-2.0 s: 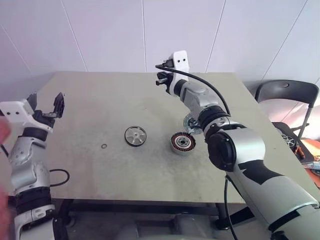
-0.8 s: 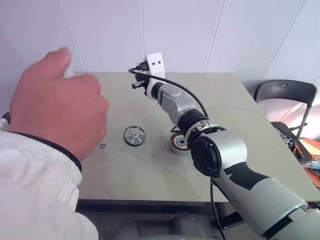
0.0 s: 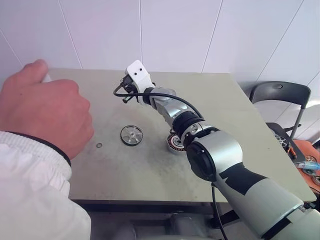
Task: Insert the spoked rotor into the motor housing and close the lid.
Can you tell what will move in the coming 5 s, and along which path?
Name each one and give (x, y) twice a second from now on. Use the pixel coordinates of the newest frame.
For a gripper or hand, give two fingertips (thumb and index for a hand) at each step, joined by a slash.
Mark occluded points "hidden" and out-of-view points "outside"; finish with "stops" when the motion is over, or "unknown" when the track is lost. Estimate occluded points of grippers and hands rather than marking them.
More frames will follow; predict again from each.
left gripper: outside (33, 120)/(50, 120) (63, 119)/(75, 119) (94, 117)/(101, 118) (118, 116)/(121, 117) (117, 119)/(120, 120) (106, 119)/(109, 120) (95, 125)/(98, 126) (93, 132)/(101, 136) (98, 134)/(114, 140) (98, 136)/(113, 143)
right gripper: (123, 84)/(128, 79) (123, 83)/(128, 79) (139, 101)/(146, 93) (155, 119)/(163, 107) (164, 136)/(174, 120) (161, 138)/(170, 122) (142, 136)/(151, 119) (124, 139)/(132, 119) (123, 139)/(131, 120) (125, 136)/(134, 118) (124, 136)/(133, 118)
human hand: (42, 61)/(70, 82) (2, 51)/(25, 58) outside outside outside outside outside outside outside outside outside

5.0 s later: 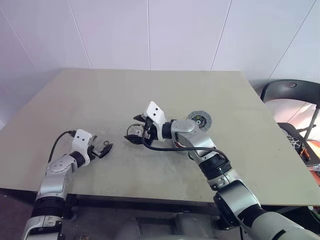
motor housing with copper coils: (185, 143) (185, 143) (185, 143) (185, 143) (185, 143) (185, 143) (186, 143) (187, 142) (182, 142) (176, 143) (176, 143)
round gray motor lid: (199, 121) (199, 121) (199, 121) (199, 121) (199, 121) (199, 121) (199, 121) (201, 121) (195, 122) (189, 122) (189, 122)
left gripper: (98, 136)/(113, 143) (102, 139)/(117, 148) (102, 137)/(118, 145) (103, 137)/(119, 145) (108, 140)/(113, 143) (121, 133)/(125, 136) (146, 122)/(149, 125) (156, 119)/(159, 123) (156, 119)/(158, 123) (155, 120)/(158, 124) (158, 124)/(160, 127)
right gripper: (124, 136)/(133, 118) (123, 136)/(132, 117) (122, 135)/(131, 116) (128, 128)/(138, 111) (128, 128)/(138, 110) (143, 129)/(153, 112) (171, 145)/(179, 129) (178, 153)/(185, 136) (173, 154)/(179, 139) (166, 152)/(172, 137) (167, 148)/(173, 131)

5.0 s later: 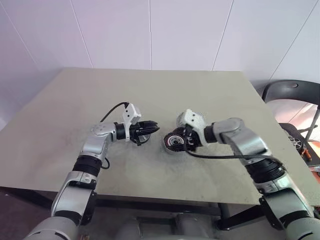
left gripper: (158, 124)/(160, 127) (166, 128)/(167, 132) (174, 132)/(175, 137) (179, 136)/(180, 142) (174, 118)/(178, 127) (170, 101)/(177, 113) (123, 100)/(126, 101) (112, 92)/(114, 93) (111, 93)/(114, 94) (98, 95)/(101, 97) (97, 99)/(99, 101)
right gripper: (167, 148)/(173, 131) (173, 144)/(181, 128) (179, 140)/(189, 125) (182, 137)/(194, 123) (181, 136)/(192, 123) (179, 136)/(190, 124) (174, 130)/(177, 127) (178, 140)/(180, 138) (175, 142)/(177, 140) (145, 137)/(146, 136) (135, 140)/(137, 137)

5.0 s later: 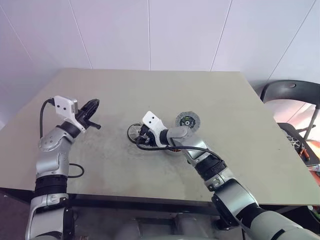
spoked rotor: (138, 134) (138, 134) (137, 135) (137, 134) (136, 139) (140, 135) (146, 129) (158, 127) (171, 132) (178, 136) (174, 142)
left gripper: (97, 99)/(99, 101) (97, 98)/(99, 99) (97, 98)/(99, 99) (98, 98)/(100, 99) (100, 98)/(102, 100) (102, 99)/(104, 100) (103, 99)/(106, 100) (105, 100)/(108, 101) (107, 101)/(110, 102) stops
right gripper: (135, 140)/(137, 137) (134, 145)/(135, 137) (135, 142)/(137, 138) (135, 140)/(137, 137) (135, 144)/(137, 140) (136, 141)/(138, 138) (138, 137)/(141, 135) (148, 133)/(151, 133) (159, 135)/(162, 136) (166, 136)/(168, 138) (163, 133)/(166, 136)

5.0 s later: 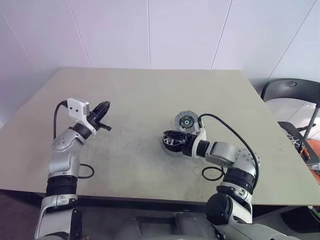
round gray motor lid: (187, 122) (189, 123) (191, 125) (195, 129) (197, 133) (198, 134) (198, 132) (200, 134) stops
left gripper: (107, 101)/(110, 102) (107, 101)/(110, 102) (107, 101)/(110, 102) (107, 104)/(110, 104) (107, 105)/(110, 106) (109, 106)/(111, 106) (113, 103)/(115, 104) (127, 110)/(130, 112) (145, 136)/(147, 137) (144, 134)/(146, 136) (142, 133)/(145, 135)
right gripper: (163, 133)/(166, 136) (161, 134)/(163, 137) (158, 136)/(162, 142) (154, 142)/(161, 150) (150, 149)/(157, 159) (174, 109)/(175, 112) (167, 152)/(170, 150) (168, 143)/(170, 142) (178, 155)/(181, 137) (181, 161)/(184, 142) (178, 159)/(181, 141)

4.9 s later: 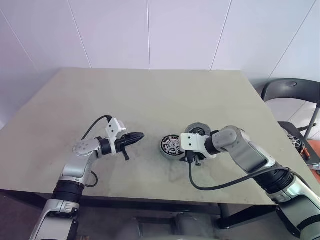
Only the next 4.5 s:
round gray motor lid: (198, 134) (204, 143) (206, 143) (207, 143) (205, 142) (195, 138) (184, 140) (179, 142) stops
right gripper: (179, 160)/(182, 142) (176, 157)/(179, 139) (200, 134)/(207, 121) (222, 134)/(226, 127) (216, 140)/(217, 136) (198, 138)/(199, 135) (183, 136)/(184, 134) (178, 139)/(179, 136) (171, 144)/(177, 136) (170, 146)/(180, 134)

